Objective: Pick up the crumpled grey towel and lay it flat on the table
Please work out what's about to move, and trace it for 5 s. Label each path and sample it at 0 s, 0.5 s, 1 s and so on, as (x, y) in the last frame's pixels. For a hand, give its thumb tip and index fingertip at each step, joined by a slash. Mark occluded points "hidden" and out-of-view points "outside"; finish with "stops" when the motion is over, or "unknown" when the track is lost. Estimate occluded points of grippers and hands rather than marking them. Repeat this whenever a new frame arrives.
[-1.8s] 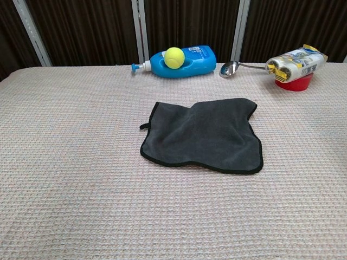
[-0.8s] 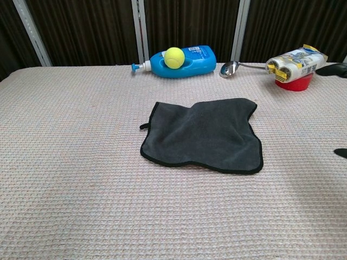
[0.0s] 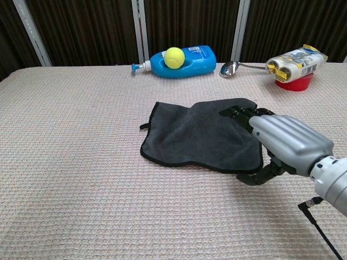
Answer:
grey and red towel: (202, 135) (202, 135) (201, 134) (201, 133) (201, 132) (200, 131) (198, 127) (200, 117) (207, 103) (205, 95) (203, 93)
left robot hand: outside outside outside outside outside outside outside outside outside (49, 131)/(47, 74) (84, 133)/(79, 78)
right robot hand: (237, 177)/(220, 113) (234, 181)/(219, 123) (234, 173)/(221, 120) (238, 162)/(225, 121) (240, 156)/(230, 132) (237, 148)/(233, 141) (229, 130)/(225, 125) (219, 96)/(216, 91) (215, 62)/(212, 56) (200, 47)/(198, 40) (193, 43)/(191, 35)

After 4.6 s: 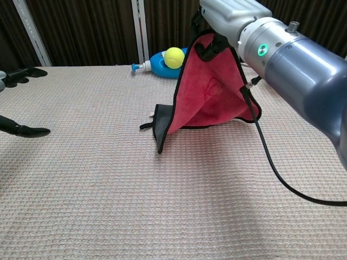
grey and red towel: (205, 94) (203, 93) (201, 91) (200, 90) (199, 90) (197, 91) (195, 91) (192, 89) (192, 88) (190, 88) (190, 83)
left robot hand: (49, 131)/(47, 74) (92, 133)/(87, 79) (126, 135)/(119, 84) (145, 137)/(137, 87) (163, 142)/(154, 93) (175, 147)/(165, 98) (160, 136)/(152, 92) (144, 124)/(137, 93) (143, 118)/(136, 105) (139, 109)/(135, 101) (132, 85)/(128, 77)
right robot hand: (197, 45)/(195, 37) (192, 43)/(190, 34) (189, 41)/(187, 32) (187, 39)/(185, 30) (184, 39)/(182, 31) (184, 40)/(182, 32) (191, 37)/(189, 28) (198, 34)/(196, 25) (204, 33)/(202, 23) (206, 37)/(203, 28) (214, 36)/(211, 25)

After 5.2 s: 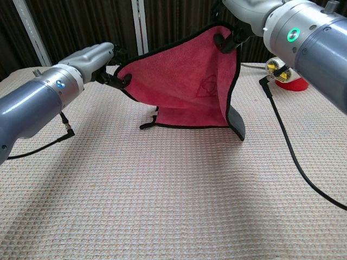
grey and red towel: (189, 81) (192, 80) (197, 66) (196, 55) (200, 53) (210, 71) (214, 99) (215, 118) (216, 131) (213, 141) (211, 147)
left robot hand: (130, 76)/(125, 68) (136, 40)/(131, 31) (152, 9)/(147, 2) (161, 3)/(157, 0) (172, 2)/(169, 0) (180, 37)/(175, 32) (171, 81)/(167, 75) (158, 108)/(154, 102) (150, 129)/(146, 121) (148, 147)/(145, 139) (153, 158)/(149, 151)
right robot hand: (217, 35)/(215, 24) (225, 37)/(223, 25) (228, 13)/(227, 3) (226, 3)/(224, 0) (230, 2)/(227, 0) (240, 36)/(237, 31) (251, 73)/(247, 67) (264, 100)/(260, 94) (282, 123)/(277, 115) (284, 144)/(279, 136) (278, 155)/(273, 148)

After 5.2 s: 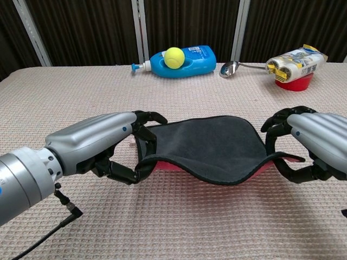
grey and red towel: (210, 150) (212, 159) (212, 169) (211, 177) (212, 177) (213, 178) (213, 178) (213, 178) (213, 178) (212, 178) (209, 178)
left robot hand: (155, 162)/(150, 155) (157, 178)/(156, 169) (158, 198)/(164, 172) (152, 224)/(173, 154) (127, 211)/(151, 136) (97, 184)/(127, 126) (97, 153)/(132, 132) (116, 147)/(146, 135) (126, 149)/(152, 139) (122, 153)/(149, 143) (112, 153)/(139, 142)
right robot hand: (276, 160)/(271, 153) (275, 177)/(268, 170) (275, 194)/(259, 168) (277, 206)/(251, 146) (287, 183)/(264, 121) (300, 158)/(280, 96) (309, 154)/(291, 94) (313, 147)/(296, 89) (315, 143)/(300, 87) stops

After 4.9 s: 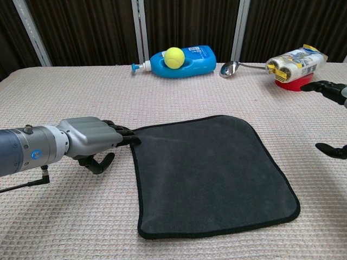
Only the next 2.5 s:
left robot hand: (113, 154)/(140, 143) (107, 149)/(134, 139) (108, 154)/(134, 131) (83, 148)/(103, 107) (38, 139)/(44, 74) outside
right robot hand: (316, 145)/(301, 88) (316, 145)/(301, 88) (315, 143)/(300, 86) (320, 131)/(313, 75) (332, 103)/(341, 49) outside

